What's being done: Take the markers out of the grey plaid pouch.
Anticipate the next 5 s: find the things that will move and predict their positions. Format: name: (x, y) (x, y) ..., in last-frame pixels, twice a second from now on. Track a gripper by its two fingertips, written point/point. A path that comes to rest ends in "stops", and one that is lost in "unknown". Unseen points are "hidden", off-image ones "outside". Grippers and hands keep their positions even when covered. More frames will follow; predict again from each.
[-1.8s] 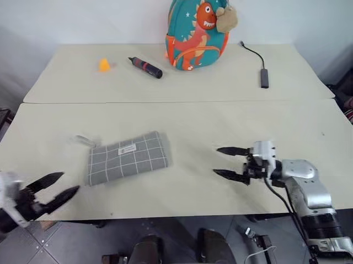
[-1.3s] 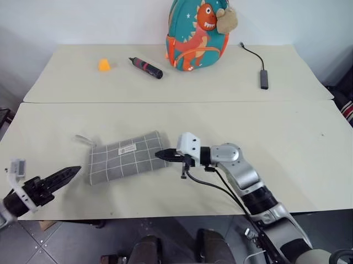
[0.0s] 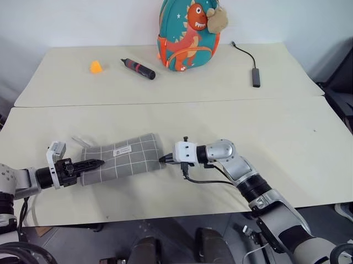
grey plaid pouch: (122, 160) (147, 155) (178, 150) (203, 147) (203, 152) (202, 150) (199, 146) (193, 146) (187, 146) (195, 148) (214, 153)
left gripper: (104, 162)/(102, 164) (126, 160)/(126, 164) (154, 157)/(155, 162) (177, 156)/(179, 162) (178, 158)/(180, 165) (179, 156)/(181, 163) (179, 155)/(183, 158) (173, 154)/(176, 156) (166, 154)/(169, 155) (172, 155)/(175, 156) (186, 159)/(190, 161)
right gripper: (159, 160)/(159, 161) (174, 151)/(174, 155) (191, 140)/(191, 147) (201, 134)/(200, 143) (180, 144)/(178, 152) (174, 146)/(174, 148) (193, 124)/(194, 126) (227, 113)/(228, 115) (261, 102)/(263, 105) (282, 102)/(281, 106) (272, 115)/(269, 120)

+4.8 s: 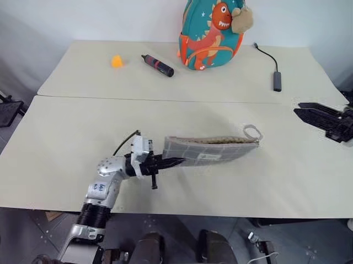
grey plaid pouch: (210, 151) (220, 156) (218, 162) (214, 163) (211, 163) (208, 159) (204, 155) (205, 152) stops
left gripper: (183, 157)/(186, 159) (191, 161)/(195, 163) (190, 164)/(194, 167) (190, 164)/(194, 167) (190, 164)/(193, 168) (188, 164)/(192, 167) (185, 163)/(188, 168) (186, 161)/(189, 164) stops
right gripper: (298, 104)/(293, 110) (233, 133)/(232, 135) (214, 155)/(214, 157) (201, 162)/(202, 167) (192, 163)/(194, 169) (187, 163)/(189, 168) (182, 164)/(185, 168) (191, 157)/(193, 161) (206, 149)/(206, 151) (206, 142)/(205, 154) (197, 148)/(199, 159)

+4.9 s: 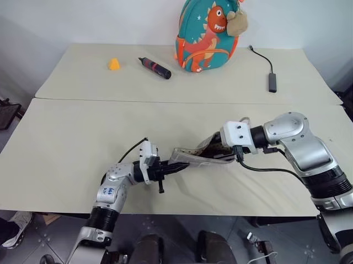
green highlighter: hidden hidden hidden hidden hidden hidden hidden hidden hidden (199, 158) (207, 152)
right gripper: (199, 146)/(200, 158) (190, 156)/(192, 161) (183, 158)/(186, 163) (181, 160)/(183, 163) (191, 156)/(192, 159) (209, 146)/(210, 149) (207, 149)/(208, 152) (193, 155)/(196, 160) (182, 159)/(186, 166) (191, 151)/(195, 163) (207, 139)/(212, 156)

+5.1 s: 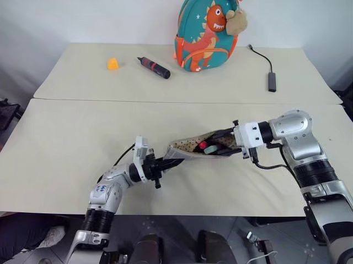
grey plaid pouch: (202, 147) (202, 149) (202, 150) (203, 153) (201, 155) (200, 154) (207, 159) (217, 166) (219, 164) (218, 160) (220, 159)
black marker with red cap: (199, 150) (197, 151) (196, 151) (195, 154) (197, 157) (204, 150) (243, 147) (298, 152) (303, 155) (296, 158) (297, 160)
left gripper: (181, 157)/(185, 159) (181, 158)/(185, 160) (181, 159)/(184, 161) (182, 161)/(186, 163) (182, 162)/(185, 163) (182, 162)/(185, 163) (185, 166)/(189, 167) (191, 172)/(194, 174) (192, 169)/(196, 172) (191, 164)/(195, 167) (192, 162)/(196, 165)
right gripper: (211, 137)/(216, 154) (212, 134)/(216, 149) (214, 131)/(216, 144) (210, 135)/(213, 153) (198, 145)/(203, 161) (194, 149)/(196, 155) (232, 147)/(232, 152) (294, 146)/(292, 152) (301, 134)/(296, 145) (296, 113)/(288, 134) (245, 148)/(244, 154)

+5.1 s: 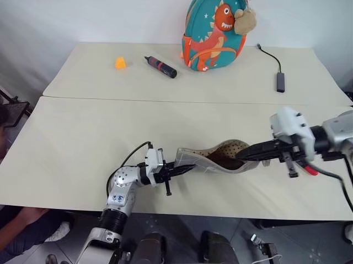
grey plaid pouch: (220, 158) (220, 163) (219, 167) (213, 167) (213, 163) (214, 163) (211, 162) (199, 158) (147, 143) (106, 137) (95, 144)
green highlighter: hidden hidden hidden hidden hidden (220, 168) (239, 149) (278, 148) (271, 165) (266, 171) (265, 170)
left gripper: (192, 162)/(196, 165) (191, 165)/(195, 170) (190, 169)/(193, 176) (189, 169)/(192, 177) (189, 167)/(192, 175) (187, 166)/(191, 172) (187, 168)/(190, 170) (175, 165)/(178, 166) (131, 152)/(134, 151) (97, 146)/(101, 149) (85, 151)/(95, 164)
right gripper: (235, 155)/(236, 158) (218, 163)/(220, 167) (203, 168)/(205, 174) (197, 167)/(199, 175) (202, 164)/(204, 175) (218, 161)/(218, 172) (235, 140)/(232, 151) (270, 132)/(266, 137) (262, 131)/(255, 148) (251, 137)/(245, 162) (250, 142)/(247, 169)

